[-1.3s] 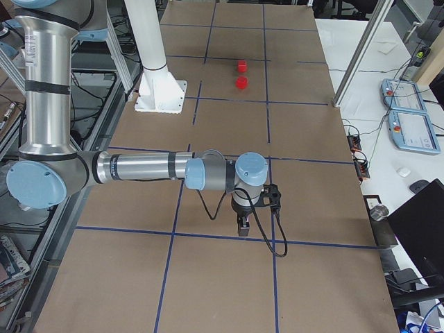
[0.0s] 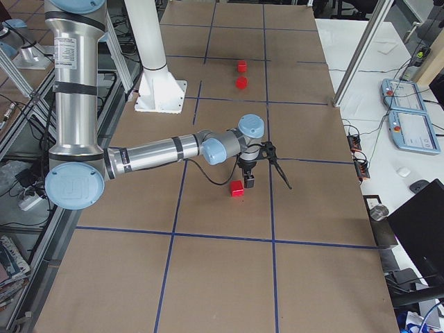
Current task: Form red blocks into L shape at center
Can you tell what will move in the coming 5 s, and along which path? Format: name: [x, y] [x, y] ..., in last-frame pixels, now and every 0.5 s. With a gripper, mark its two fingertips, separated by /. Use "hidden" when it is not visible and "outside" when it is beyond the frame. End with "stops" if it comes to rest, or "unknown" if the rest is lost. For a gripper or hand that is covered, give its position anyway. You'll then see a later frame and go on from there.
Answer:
red block: [237, 188] [237, 188] [237, 188] [237, 178] [238, 148] [239, 118] [239, 96] [236, 96] stops
robot's right gripper: [241, 169]/[246, 187] [236, 176]/[241, 193] [233, 182]/[238, 198] [234, 184]/[237, 196] [244, 154]/[246, 162] [244, 111]/[243, 118] [236, 94]/[235, 100] [233, 95]/[232, 101] [233, 95]/[232, 101] [235, 90]/[234, 100] [258, 87]/[257, 99]

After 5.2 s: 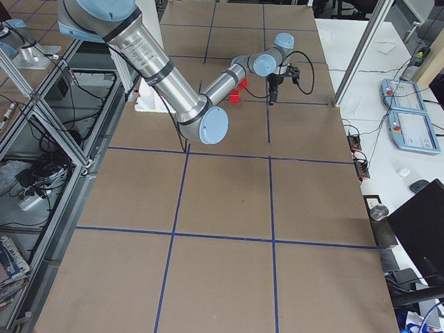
robot's left gripper: outside/[234, 2] outside/[242, 1] outside/[247, 5] [250, 15]/[245, 19] [244, 42]/[239, 46] [239, 66]/[234, 73] [241, 75]/[236, 82] [240, 80]/[235, 88] [240, 85]/[237, 90] [243, 86]/[241, 91] [246, 95]/[246, 100]
robot's right gripper: [270, 94]/[270, 106] [288, 135]/[295, 151] [267, 182]/[277, 202] [241, 206]/[246, 230] [238, 205]/[242, 229] stops

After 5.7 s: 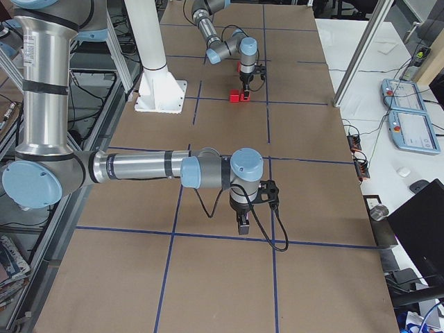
robot's left gripper: [241, 97]/[242, 103] [241, 97]/[241, 103] [241, 97]/[241, 103] [241, 97]/[241, 103] [241, 97]/[241, 103] [241, 94]/[241, 103] [242, 83]/[241, 93] [244, 59]/[243, 67] [241, 58]/[242, 65] [240, 60]/[242, 68] [238, 64]/[239, 72]

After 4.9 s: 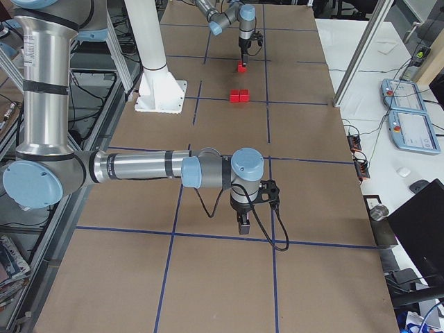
red block: [241, 66] [241, 66] [242, 67] [243, 68] [244, 69] [244, 77] [245, 85] [244, 88] stops
robot's left gripper: [238, 63]/[240, 71] [238, 66]/[239, 74] [238, 69]/[239, 75] [240, 69]/[242, 74] [239, 73]/[246, 75] [236, 83]/[245, 83] [237, 90]/[246, 90] [235, 93]/[244, 93] [235, 93]/[243, 93] [234, 93]/[244, 93] [232, 89]/[246, 89]

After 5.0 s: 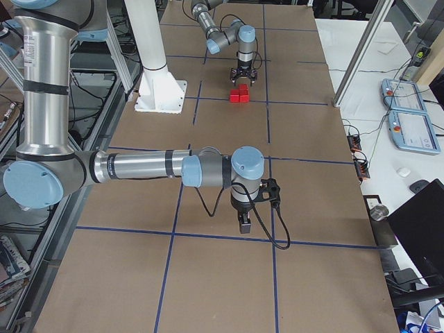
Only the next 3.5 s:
robot's left gripper: [232, 88]/[246, 88] [231, 70]/[244, 75] [237, 48]/[244, 55] [247, 25]/[246, 33] [243, 4]/[239, 11] outside/[231, 3] stops

